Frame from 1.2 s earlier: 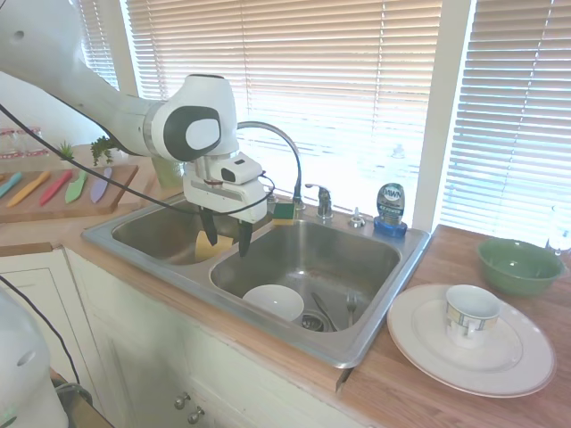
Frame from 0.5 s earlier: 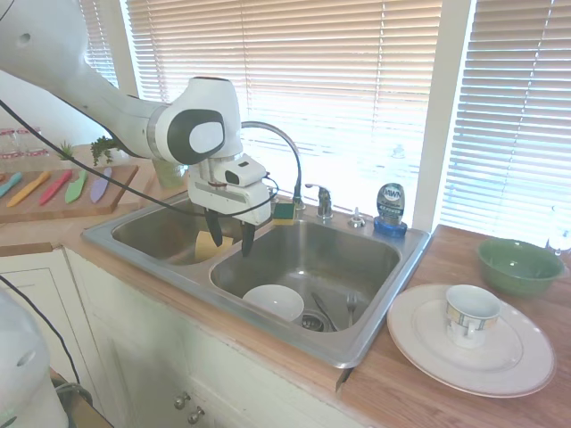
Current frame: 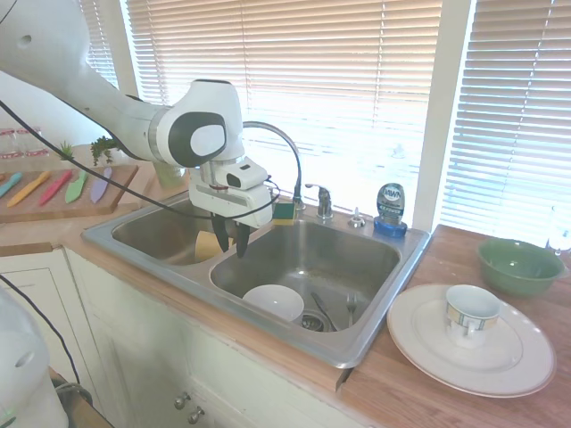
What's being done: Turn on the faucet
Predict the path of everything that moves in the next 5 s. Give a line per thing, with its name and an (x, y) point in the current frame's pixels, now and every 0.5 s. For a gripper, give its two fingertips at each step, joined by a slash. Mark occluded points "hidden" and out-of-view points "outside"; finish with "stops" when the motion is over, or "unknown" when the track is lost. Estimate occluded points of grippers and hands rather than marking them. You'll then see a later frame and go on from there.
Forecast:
gripper: (242, 254)/(227, 247) (251, 240)/(247, 238) (281, 214)/(281, 214) (301, 207)/(301, 207) (310, 195)/(310, 195) (307, 189)/(307, 189) (291, 212)/(291, 212) (285, 211)/(285, 211) (301, 200)/(301, 200) (315, 188)/(315, 188) (320, 176)/(320, 176)

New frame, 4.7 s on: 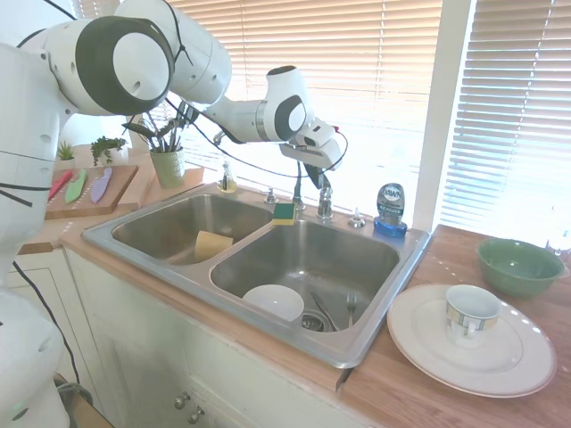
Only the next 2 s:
gripper: (318, 184)/(318, 184) (320, 173)/(320, 173) (308, 185)/(308, 185) (285, 205)/(285, 205) (252, 228)/(252, 228)

